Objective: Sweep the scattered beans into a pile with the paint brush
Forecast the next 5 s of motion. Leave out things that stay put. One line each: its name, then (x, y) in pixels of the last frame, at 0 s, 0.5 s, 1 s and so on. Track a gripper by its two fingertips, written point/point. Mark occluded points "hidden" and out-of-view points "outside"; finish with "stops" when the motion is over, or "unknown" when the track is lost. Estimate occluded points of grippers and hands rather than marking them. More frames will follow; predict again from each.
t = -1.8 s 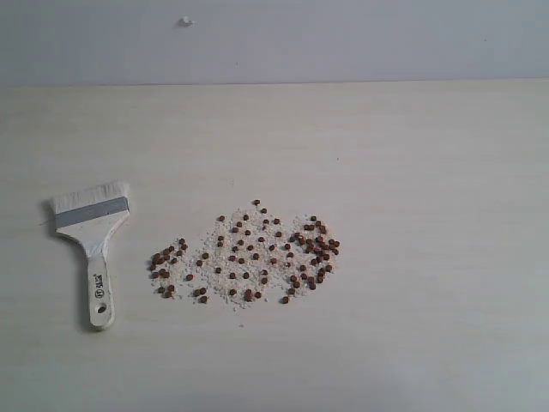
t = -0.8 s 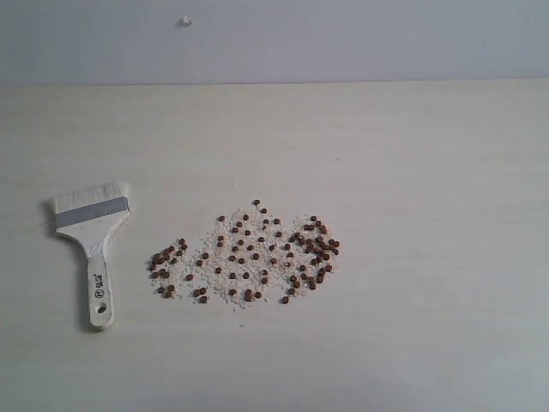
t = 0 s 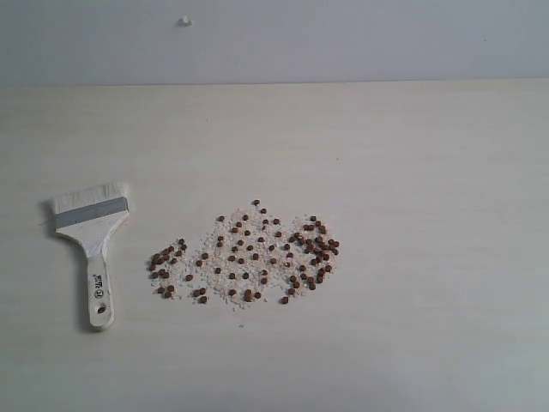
white paint brush: (93, 237) (93, 237) (93, 237) (93, 237) (93, 237) (93, 237) (93, 237) (97, 236) (96, 219) (94, 199) (122, 202)
robot's left gripper: outside (118, 239)/(118, 239) (103, 267)/(155, 260) (105, 275)/(156, 263) (106, 275)/(156, 262) (106, 282)/(156, 269) (111, 280)/(159, 268) (123, 275)/(148, 272) (118, 261)/(141, 263) (114, 222)/(137, 228) (126, 229)/(146, 239)

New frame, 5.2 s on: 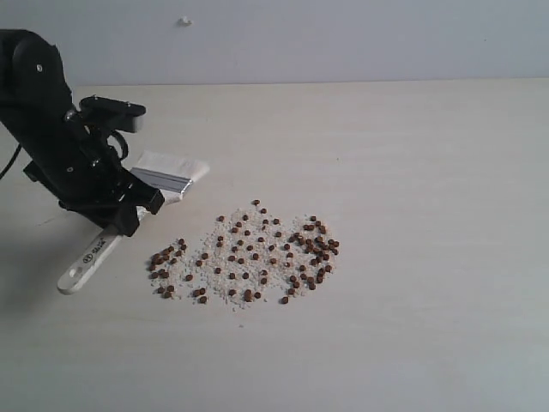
white paint brush: (143, 204) (169, 196) (164, 166) (171, 151) (177, 153) (178, 155) (177, 156) (172, 159) (169, 154) (167, 144) (170, 136)
robot's left gripper: (153, 233)/(172, 242) (176, 227)/(195, 235) (176, 198)/(191, 205) (192, 182)/(208, 186) (192, 188)/(208, 192) (196, 188)/(211, 191) (192, 188)/(207, 192) (188, 190)/(202, 196) (186, 188)/(200, 194) (175, 163)/(188, 171) (189, 166)/(202, 172)
robot's right gripper: outside outside (338, 192)/(336, 155) (258, 265)/(232, 225) (177, 244)/(147, 213) (159, 229)/(129, 197) (141, 204)/(112, 164) (154, 195)/(128, 153) (207, 177)/(190, 131) (218, 175)/(202, 129) (211, 166)/(186, 101)

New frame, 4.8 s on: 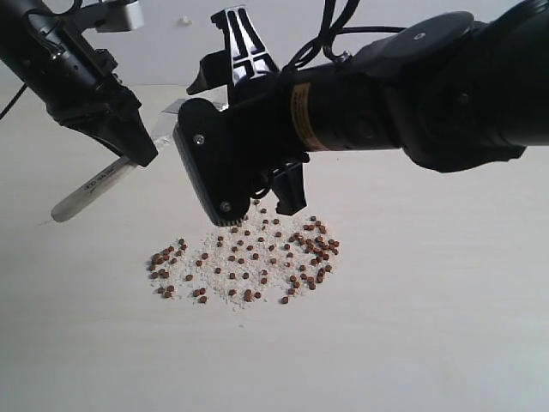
white paint brush: (166, 137) (175, 134) (186, 139) (190, 138) (193, 120) (258, 85) (326, 36) (358, 12) (372, 7) (268, 55) (331, 36)
robot's left gripper: (181, 167)/(195, 175) (193, 166)/(207, 173) (208, 173)/(222, 181) (216, 170)/(230, 176) (202, 142)/(221, 158) outside outside outside outside outside outside
robot's right gripper: (214, 159)/(190, 91) (216, 173)/(189, 120) (204, 149)/(179, 96) (197, 135)/(187, 113) (195, 132)/(191, 120) (225, 116)/(229, 105) (304, 13)/(314, 7) outside outside (249, 56)/(251, 45) outside

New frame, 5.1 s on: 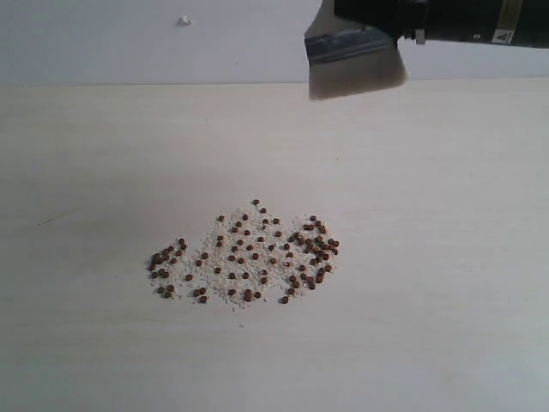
white paint brush: (343, 33) (309, 71) (296, 82) (293, 79) (292, 77) (292, 75) (292, 72) (283, 74) (286, 76) (277, 97) (285, 103)
robot's left gripper: outside outside outside outside outside outside outside outside outside outside outside/(367, 1)
robot's right gripper: (330, 5)/(333, 4) (284, 54)/(286, 52) (273, 65)/(275, 62) (272, 58)/(274, 55) (271, 57)/(273, 54) (271, 56)/(273, 53) (271, 54)/(273, 50) (268, 47)/(276, 35) (264, 47)/(272, 36) (257, 40)/(265, 33) (258, 46)/(265, 40)

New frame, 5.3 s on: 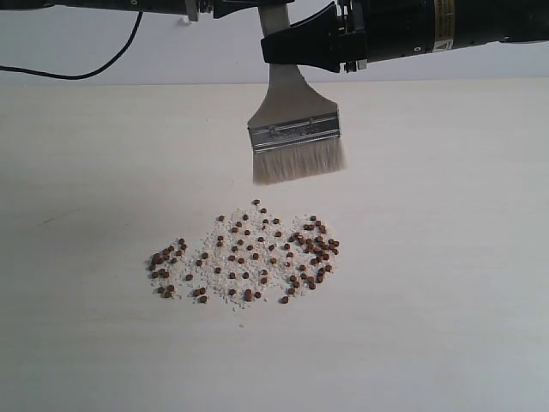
white paint brush: (290, 106) (306, 96) (322, 86) (379, 37) (416, 8) (409, 20) (394, 40) (386, 54) (402, 47) (395, 50) (393, 52)
robot's left gripper: (364, 0)/(367, 1) (364, 0)/(367, 1) outside outside outside outside outside stops
robot's right gripper: (260, 52)/(265, 47) (261, 52)/(263, 49) (267, 46)/(271, 44) outside outside outside outside outside outside outside outside

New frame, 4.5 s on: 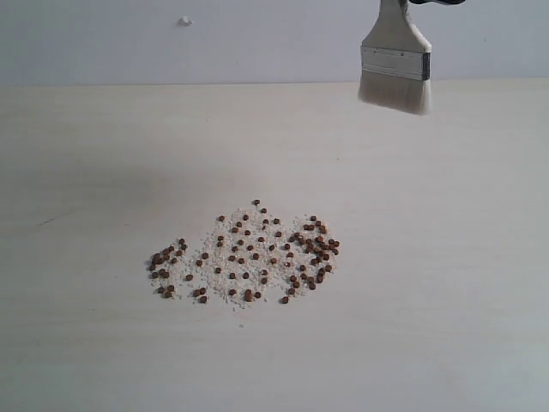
white paint brush: (395, 50) (393, 52) (392, 52) (391, 54) (392, 70) (423, 104) (478, 144) (533, 185) (545, 192) (519, 153) (468, 130)
robot's right gripper: outside outside outside outside (361, 5)/(369, 3) outside (536, 71)/(547, 71) outside outside (524, 78)/(537, 74) (444, 82)/(455, 77)

